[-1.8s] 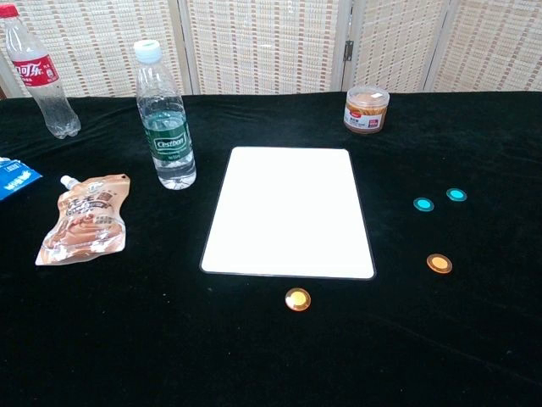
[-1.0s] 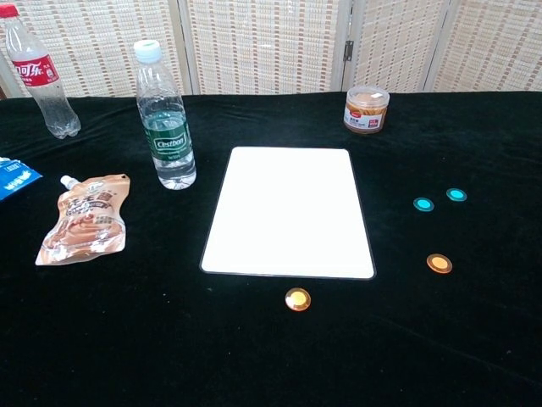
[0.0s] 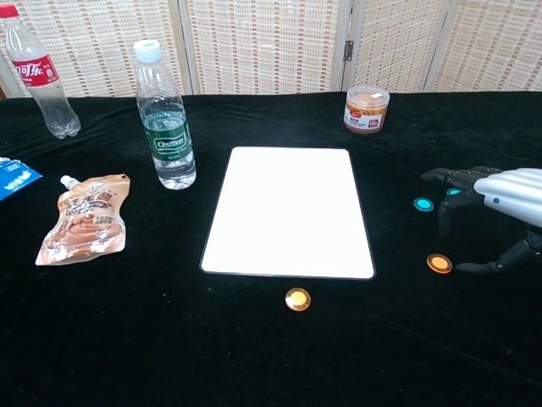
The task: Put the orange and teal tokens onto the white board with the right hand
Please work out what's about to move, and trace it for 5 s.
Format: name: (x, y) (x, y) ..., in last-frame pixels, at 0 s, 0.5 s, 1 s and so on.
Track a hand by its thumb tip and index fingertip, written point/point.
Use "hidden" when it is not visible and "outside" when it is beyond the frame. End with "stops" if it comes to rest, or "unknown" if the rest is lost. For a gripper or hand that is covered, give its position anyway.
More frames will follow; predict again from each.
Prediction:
orange round token: (440, 264) (440, 264) (440, 264) (440, 262) (439, 255) (337, 228) (287, 244) stops
right robot hand: (456, 267)/(444, 235) (451, 271)/(437, 245) (444, 275)/(422, 241) (440, 274)/(430, 252) (438, 267)/(433, 245) (336, 240)/(331, 220) (288, 239)/(280, 221) (328, 257)/(275, 213) (338, 288)/(286, 256) (324, 306)/(287, 290) (313, 306)/(284, 293)

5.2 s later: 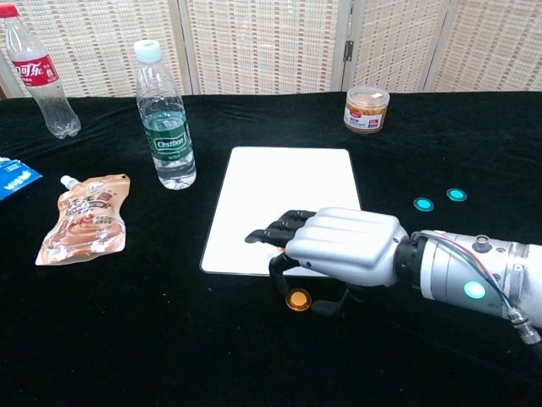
orange round token: (298, 299) (297, 291) (318, 242) (321, 240) (318, 247) stops
teal round token: (423, 204) (423, 204) hidden hidden hidden (423, 204) (423, 204) (423, 204) (423, 204) (413, 201) (354, 189)
right robot hand: (311, 306)/(285, 294) (308, 298)/(285, 285) (327, 251)/(307, 237) (330, 246)/(310, 231) (344, 229)/(318, 207) (394, 199)/(367, 172) (433, 205)/(412, 185) (432, 213)/(415, 197) (430, 213)/(415, 198) (418, 210)/(405, 196) (359, 199)/(345, 184)

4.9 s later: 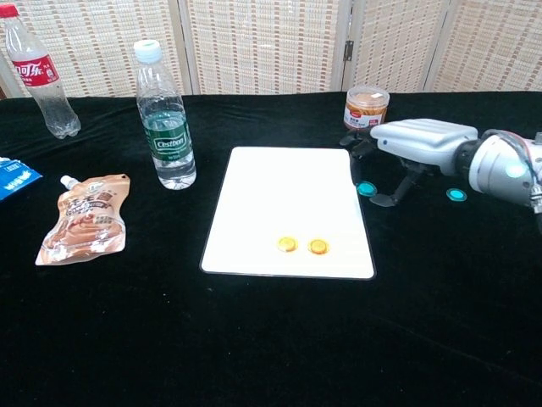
teal round token: (366, 189) (307, 190) (290, 203) (290, 208) stops
teal round token: (456, 195) hidden hidden (456, 195) (456, 195) (456, 195) (456, 195) (452, 194) (422, 188) (361, 187) (323, 199)
right robot hand: (370, 198)/(357, 184) (313, 199)/(300, 186) (297, 203)/(281, 191) (351, 178)/(324, 145) (426, 191)/(405, 167) (469, 201)/(453, 183) (464, 203)/(449, 189) (458, 201)/(444, 188) (426, 197)/(414, 183) (365, 197)/(353, 184) (327, 209)/(315, 196)

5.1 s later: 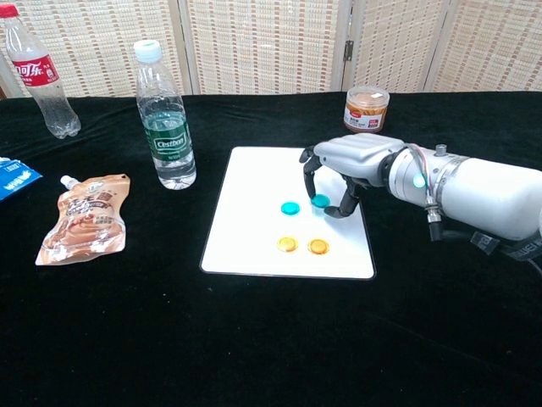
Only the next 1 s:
right robot hand: (324, 210)/(313, 198) (321, 205)/(298, 179) (438, 135)/(408, 79)

